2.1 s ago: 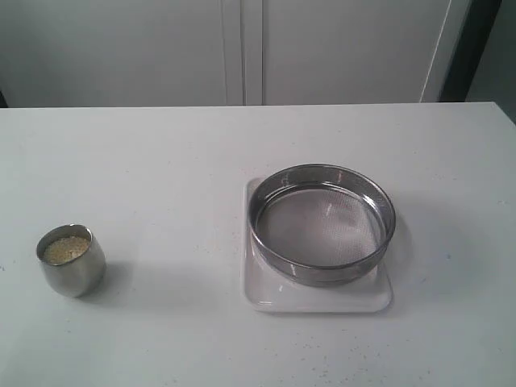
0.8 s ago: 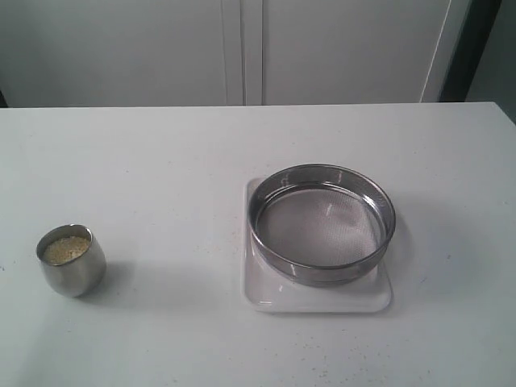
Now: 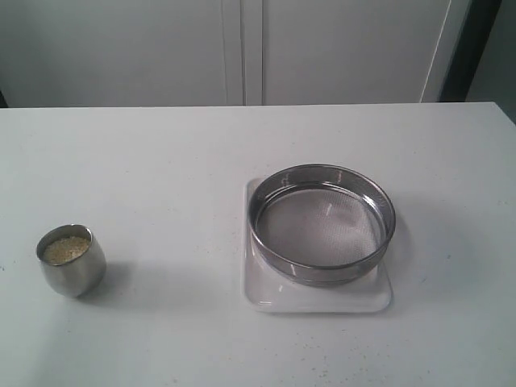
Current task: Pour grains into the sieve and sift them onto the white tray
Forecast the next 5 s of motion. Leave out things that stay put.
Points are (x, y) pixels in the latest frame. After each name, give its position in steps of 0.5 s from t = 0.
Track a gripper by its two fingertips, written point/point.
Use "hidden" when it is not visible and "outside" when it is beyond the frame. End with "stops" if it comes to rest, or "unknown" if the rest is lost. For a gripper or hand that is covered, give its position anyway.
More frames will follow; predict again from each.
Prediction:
robot's left gripper: outside outside outside outside (22, 290)/(25, 290) outside/(59, 294) (15, 269)/(79, 281) (33, 256)/(92, 267) (52, 258)/(106, 269) (62, 257)/(113, 268) (64, 250)/(115, 263)

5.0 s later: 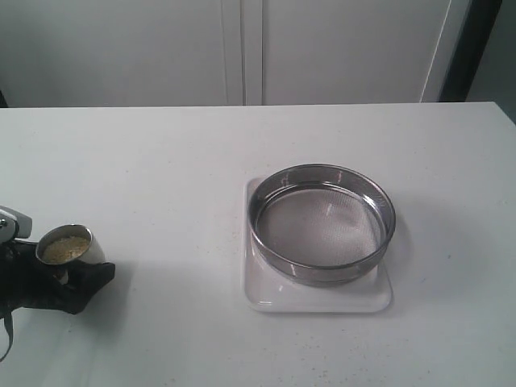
small steel cup: (71, 260) (69, 255) (69, 255) (63, 235) (58, 214) (84, 198) (121, 178) (158, 146) (188, 119) (200, 115) (199, 114)
robot's left gripper: (64, 250)/(115, 263) (68, 252)/(110, 262) (68, 252)/(110, 262) (66, 250)/(108, 260) (61, 216)/(104, 222) (86, 205)/(130, 216) (123, 181)/(167, 192) (158, 150)/(203, 162) (185, 114)/(233, 126) (191, 119)/(239, 134) (189, 113)/(237, 131)

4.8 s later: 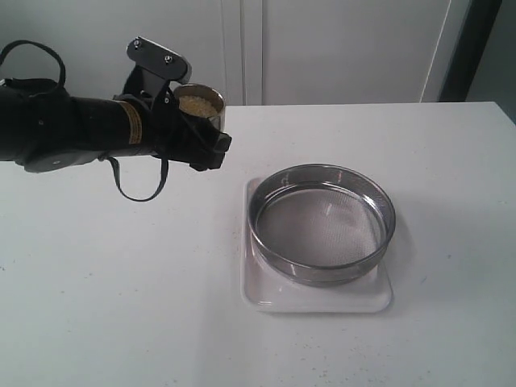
small steel cup: (198, 116) (202, 110) (223, 115) (245, 120) (258, 124) (264, 126) (270, 128) (271, 135) (266, 147) (271, 140) (273, 151)
robot's left gripper: (188, 120)/(236, 136) (194, 113)/(241, 133) (220, 128)/(264, 151) (234, 130)/(278, 154) (241, 121)/(284, 147) (243, 121)/(287, 148) (254, 121)/(298, 151) (256, 128)/(299, 159) (250, 137)/(287, 176) (256, 121)/(292, 162) (267, 128)/(291, 176)

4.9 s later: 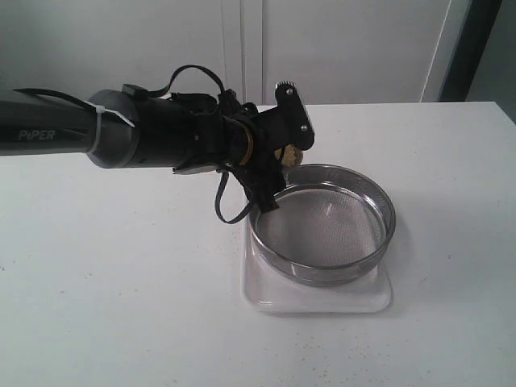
small steel cup: (272, 151) (274, 153) (276, 156) (277, 158) (278, 158) (279, 158) (280, 158) (282, 161) (283, 162) (288, 160) (288, 158)
robot's left gripper: (262, 130)/(289, 177) (269, 121)/(285, 173) (275, 127)/(287, 180) (276, 130)/(284, 184) (272, 128)/(277, 182) (279, 127)/(279, 181) (280, 124)/(278, 179) (285, 128)/(280, 182) (286, 126)/(278, 180) (296, 123)/(281, 177) (300, 122)/(279, 174)

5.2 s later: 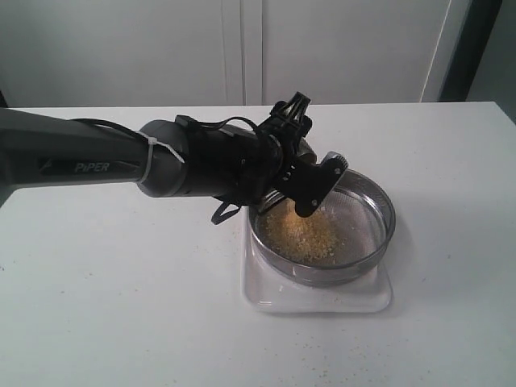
small steel cup: (288, 157) (286, 155) (287, 151) (288, 144) (290, 144) (294, 140) (296, 124) (259, 123) (215, 124) (183, 122) (159, 122)
robot's left gripper: (299, 122)/(277, 173) (299, 123)/(270, 170) (305, 118)/(271, 162) (313, 112)/(273, 152) (321, 115)/(279, 153) (322, 116)/(280, 153) (297, 90)/(289, 149) (245, 101)/(275, 153) (187, 112)/(232, 149) (141, 121)/(192, 143) (137, 123)/(189, 143)

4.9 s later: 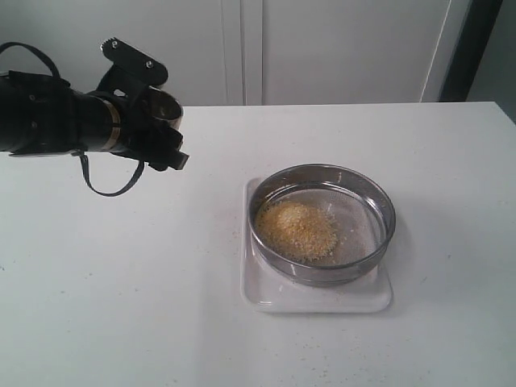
small steel cup: (156, 120) (170, 129) (170, 124) (148, 130) (121, 136) (124, 140) (136, 160) stops
robot's left gripper: (137, 121)/(189, 142) (154, 133)/(203, 154) (156, 126)/(207, 139) (129, 131)/(182, 134) (95, 139)/(147, 138) (112, 141)/(160, 141) (119, 165)/(165, 165) (121, 166)/(166, 166) (122, 169)/(166, 167) (122, 167)/(166, 165) (121, 164)/(167, 162)

